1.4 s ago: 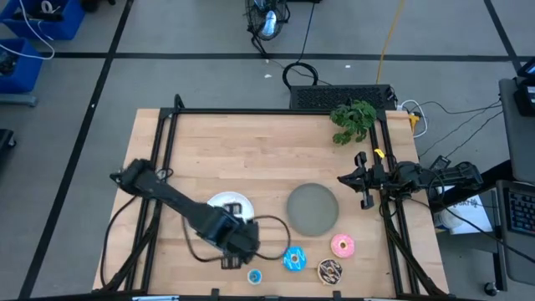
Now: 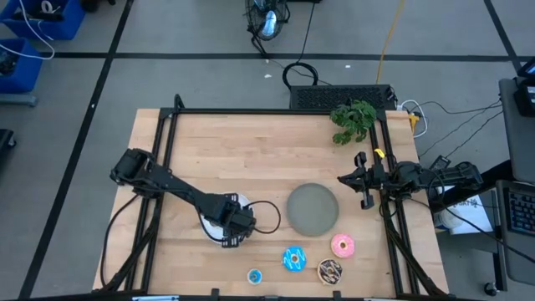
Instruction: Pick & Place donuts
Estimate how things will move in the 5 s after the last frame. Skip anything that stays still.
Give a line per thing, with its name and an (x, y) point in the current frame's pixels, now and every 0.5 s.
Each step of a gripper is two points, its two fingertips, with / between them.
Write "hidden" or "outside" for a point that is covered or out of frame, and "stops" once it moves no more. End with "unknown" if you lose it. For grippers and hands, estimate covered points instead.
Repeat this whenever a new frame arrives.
robot's left gripper: (236, 218)/(236, 228) (236, 216)/(236, 225) (234, 215)/(235, 227) (238, 210)/(240, 230) (248, 224)/(249, 235) (252, 249)/(252, 249) (268, 269)/(268, 269) (264, 277)/(264, 277) (261, 278)/(261, 279) (271, 274)/(267, 288) (261, 271)/(255, 291)

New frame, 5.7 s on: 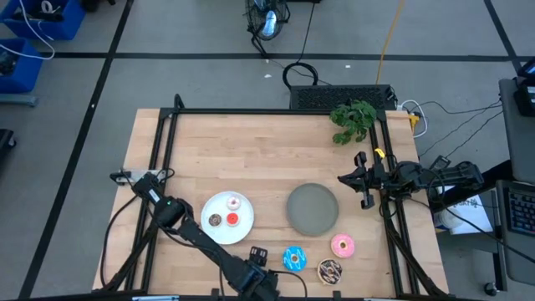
robot's left gripper: (260, 267)/(254, 286) (256, 271)/(253, 283) (256, 260)/(255, 269) (253, 242)/(253, 252) (241, 228)/(241, 236) (228, 203)/(230, 210) (227, 202)/(229, 208) (226, 207)/(228, 213) (223, 207)/(225, 212) (223, 205)/(227, 219) (229, 202)/(232, 216)

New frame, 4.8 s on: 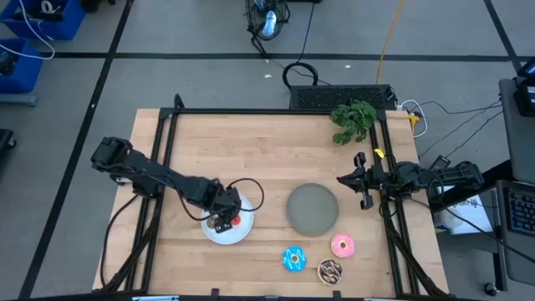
robot's left gripper: (225, 202)/(229, 217) (248, 205)/(248, 212) (235, 175)/(235, 176) (222, 174)/(222, 174) (221, 180)/(221, 180) (220, 173)/(220, 174) stops
robot's right gripper: (338, 180)/(338, 180) (338, 180)/(338, 180) (338, 180)/(338, 180) (338, 179)/(338, 179) (338, 180)/(338, 180) (338, 184)/(338, 184) (340, 194)/(340, 194) (333, 190)/(333, 190) (333, 229)/(333, 229) (340, 238)/(340, 238) (343, 245)/(345, 235)

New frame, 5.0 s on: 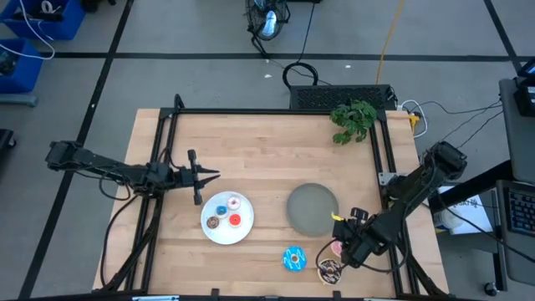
large pink donut: (343, 246) (343, 246) (343, 246) (343, 246) (344, 246) hidden hidden (308, 194) (312, 195) (316, 196) (317, 196)
robot's right gripper: (343, 245)/(345, 235) (341, 244)/(343, 233) (340, 244)/(342, 234) (340, 244)/(342, 234) (342, 244)/(342, 244) (341, 242)/(341, 241) (328, 224)/(328, 223) (308, 192)/(308, 191) (307, 191)/(307, 190) (314, 192)/(314, 191) (312, 194)/(314, 189)

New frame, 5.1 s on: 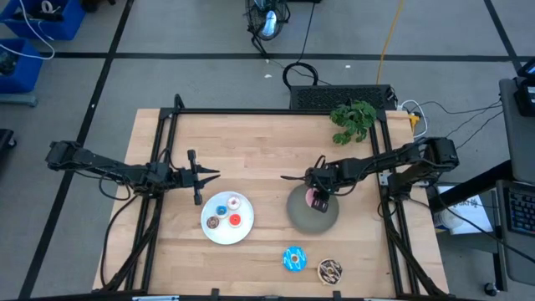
robot's right gripper: (312, 195)/(314, 188) (311, 196)/(314, 186) (315, 194)/(318, 183) (321, 203)/(321, 203) (329, 236)/(329, 236) (325, 243)/(325, 243) (320, 250)/(320, 250) (328, 268)/(328, 268) (327, 269)/(327, 266) (326, 270)/(326, 263) (327, 274)/(325, 259)

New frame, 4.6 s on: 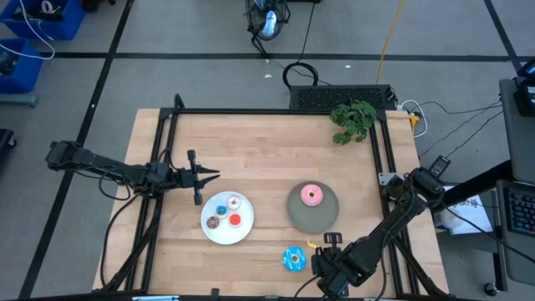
large chocolate striped donut: hidden hidden hidden hidden (328, 263) (332, 245) (331, 233) (325, 207) (326, 211) stops
robot's right gripper: (326, 270)/(326, 262) (328, 274)/(327, 259) (329, 273)/(328, 258) (329, 270)/(328, 258) (325, 259)/(325, 258) (330, 243)/(330, 242) (329, 229)/(329, 228) (322, 202)/(323, 201) (323, 207)/(324, 206) (322, 210)/(322, 206) (321, 210)/(322, 200)

